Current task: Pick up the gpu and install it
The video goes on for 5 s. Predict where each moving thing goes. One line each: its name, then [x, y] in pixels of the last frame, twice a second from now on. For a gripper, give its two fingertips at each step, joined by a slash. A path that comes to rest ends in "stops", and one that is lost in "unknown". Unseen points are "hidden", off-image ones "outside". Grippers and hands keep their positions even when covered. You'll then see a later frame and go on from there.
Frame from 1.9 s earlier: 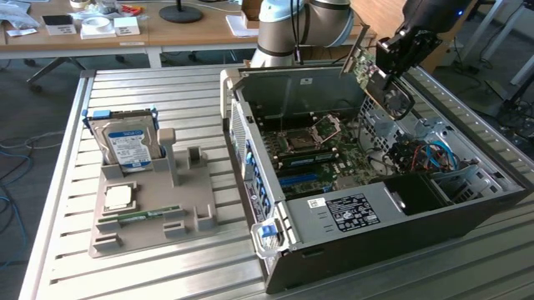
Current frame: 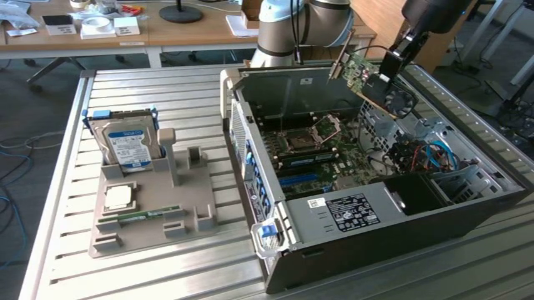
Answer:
green graphics card: [375, 84] [375, 85] [375, 85] [374, 86] [374, 87] [374, 89] [373, 90] [373, 91] stops
gripper: [383, 85]/[379, 88] [382, 85]/[379, 89] [381, 86]/[379, 90] [381, 86]/[380, 91] [380, 87]/[380, 91] [380, 87]/[380, 92] [380, 88]/[381, 94] [380, 89]/[382, 94] [379, 91]/[382, 96] [379, 93]/[383, 99] [380, 95]/[383, 101]

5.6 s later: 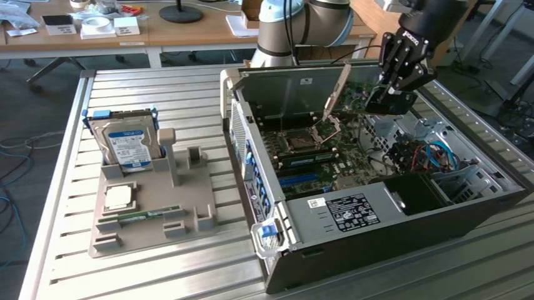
green graphics card: [373, 97] [373, 98] [374, 99] [373, 100] [371, 101] [369, 102] [367, 102] [364, 103] [361, 104] [357, 106] [353, 107]
gripper: [380, 95]/[384, 101] [382, 96]/[385, 101] [380, 96]/[384, 102] [379, 97]/[383, 103] [378, 97]/[383, 103] [376, 98]/[381, 104] [373, 99]/[377, 105] [370, 99]/[375, 105] [367, 101]/[371, 107] [363, 102]/[367, 108] [359, 103]/[363, 109]

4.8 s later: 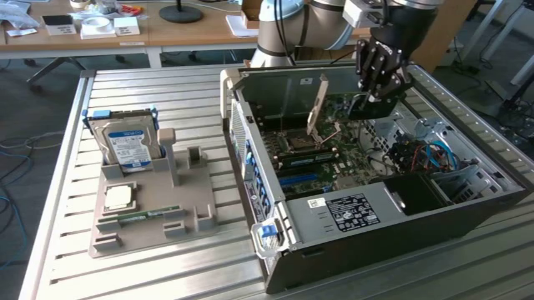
green graphics card: [355, 107] [350, 108] [346, 110] [345, 111] [344, 112] [341, 114] [338, 117] [335, 121] [332, 123] [330, 126] [328, 128]
gripper: [360, 102]/[365, 108] [356, 103]/[361, 109] [352, 106]/[356, 112] [350, 107]/[355, 113] [350, 107]/[354, 113] [346, 109]/[350, 115] [344, 113]/[348, 119] [339, 116]/[344, 122] [337, 118]/[342, 124] [335, 120]/[340, 126] [333, 122]/[337, 128]

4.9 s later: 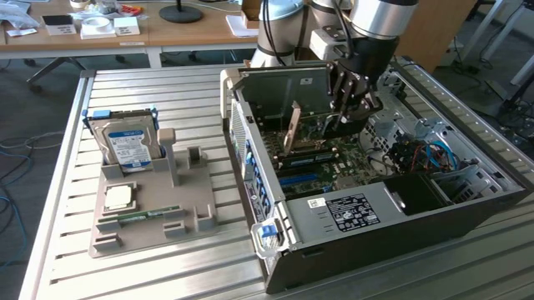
green graphics card: [329, 127] [326, 130] [323, 132] [321, 133] [318, 135] [316, 137] [314, 139] [314, 140] stops
gripper: [333, 122]/[338, 128] [329, 124]/[334, 130] [328, 127]/[333, 133] [327, 127]/[332, 133] [324, 129]/[329, 135] [322, 132]/[327, 138] [320, 135]/[325, 141] [319, 136]/[323, 142] [318, 138]/[323, 144] stops

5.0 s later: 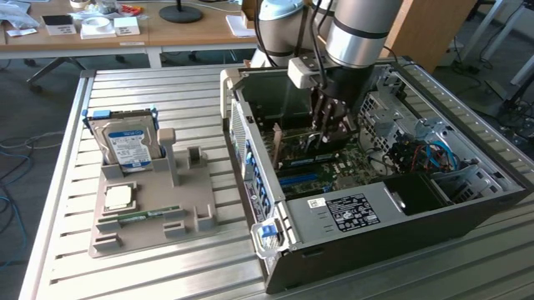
green graphics card: [312, 143] [310, 144] [309, 145] [308, 146] [308, 147] [307, 147] [306, 148] stops

